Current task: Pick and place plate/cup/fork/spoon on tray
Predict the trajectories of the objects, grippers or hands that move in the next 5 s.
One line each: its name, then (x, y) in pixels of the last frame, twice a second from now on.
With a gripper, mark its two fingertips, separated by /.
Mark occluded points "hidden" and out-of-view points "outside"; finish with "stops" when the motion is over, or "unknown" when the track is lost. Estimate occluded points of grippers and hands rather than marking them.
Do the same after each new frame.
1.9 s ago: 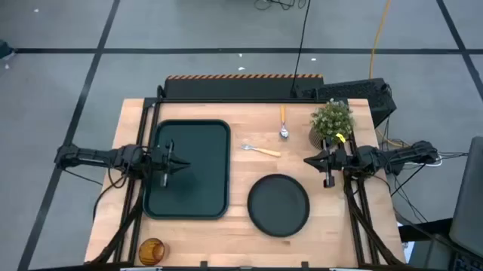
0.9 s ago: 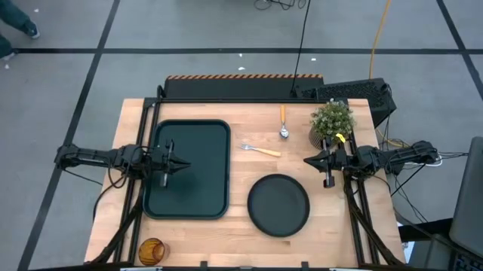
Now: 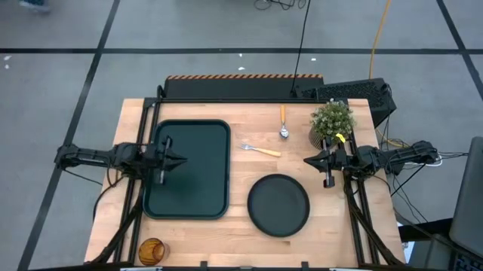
robot's left gripper: (186, 158)/(186, 160) (165, 145)/(164, 147) (182, 156)/(181, 158) (180, 131)/(181, 135) (176, 129)/(179, 132) (207, 158)/(208, 161) (220, 144)/(222, 147) (224, 146)/(230, 150) (224, 155)/(233, 159) (227, 154)/(236, 160) (227, 151)/(235, 157)
robot's right gripper: (303, 162)/(303, 162) (303, 162)/(303, 162) (303, 162)/(303, 162) (310, 154)/(310, 154) (311, 151)/(311, 151) (323, 125)/(323, 124) (318, 129)/(321, 123) (310, 133)/(315, 124) (309, 134)/(314, 125) (305, 138)/(310, 129) (300, 147)/(305, 138)

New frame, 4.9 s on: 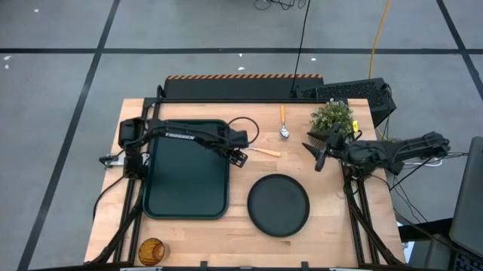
fork with wooden handle: (261, 151) (261, 151) (261, 151) (261, 151) (261, 151) (261, 151) (261, 150) (260, 150) (260, 150) (259, 148) (257, 141)
robot's left gripper: (227, 152)/(236, 158) (246, 140)/(250, 150) (255, 128)/(256, 140) (261, 131)/(260, 142) (260, 139)/(258, 149) (258, 139)/(256, 149) (259, 143)/(257, 152) (258, 146)/(257, 150) (258, 147)/(256, 152) (257, 149)/(257, 150) (257, 139)/(256, 140)
robot's right gripper: (302, 144)/(307, 134) (290, 151)/(295, 142) (289, 148)/(294, 138) stops

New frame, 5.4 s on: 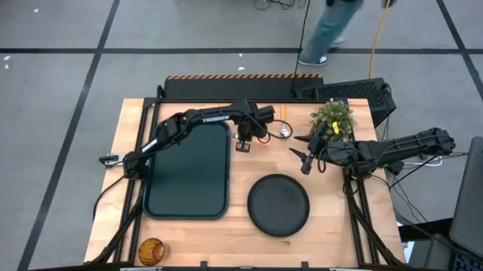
fork with wooden handle: (254, 139) (247, 127) (224, 129) (207, 137) (203, 134) (200, 133) (194, 133) stops
robot's left gripper: (246, 136)/(246, 137) (239, 128)/(239, 129) (223, 129)/(223, 130) (201, 139)/(201, 140) (200, 135)/(200, 136) (198, 132)/(198, 133) (193, 132)/(193, 133) (190, 136)/(190, 137) (190, 135)/(190, 136) (192, 132)/(192, 133) (192, 130)/(192, 133)

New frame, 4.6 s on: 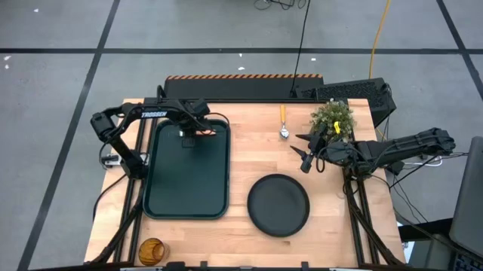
robot's left gripper: (193, 132)/(193, 133) (192, 129)/(192, 133) (192, 134)/(192, 137) (188, 136)/(188, 140) (183, 138)/(183, 142) (175, 141)/(175, 145) (174, 140)/(174, 143) (171, 137)/(171, 141) (171, 135)/(170, 138) stops

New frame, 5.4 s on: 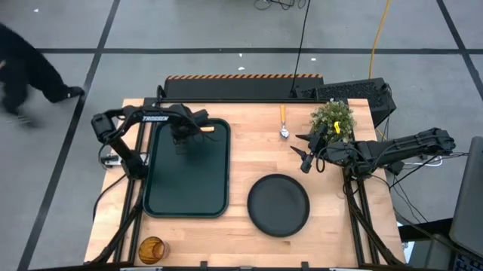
amber cup: (153, 250) (153, 250) (153, 250) (153, 250) (152, 251) (151, 254) (150, 257) (148, 255) (144, 253) stops
robot's left gripper: (177, 136)/(178, 139) (212, 129)/(215, 132) (199, 112)/(202, 115) (172, 112)/(175, 114) (163, 116)/(167, 118) (170, 119)/(174, 121) (174, 119)/(177, 121) (172, 118)/(175, 120) (164, 113)/(167, 115) (163, 130)/(166, 133) (171, 165)/(172, 169)

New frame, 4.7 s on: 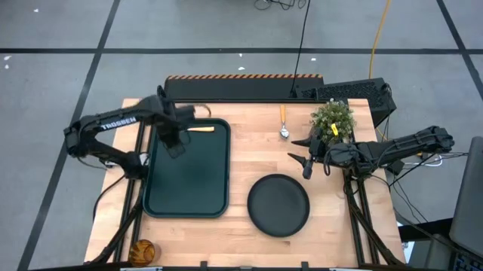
amber cup: (143, 253) (143, 253) (143, 253) (143, 253) (143, 253) (143, 253) hidden (147, 252) (154, 244) (154, 220) (155, 198)
robot's left gripper: (170, 142)/(172, 146) (161, 186)/(161, 191) (157, 225)/(155, 231) (152, 232)/(149, 237) (146, 240)/(143, 245) (149, 241)/(146, 246) (153, 241)/(150, 246) (151, 242)/(151, 243) (155, 234)/(155, 234) (152, 213)/(152, 213) (148, 191)/(148, 191)

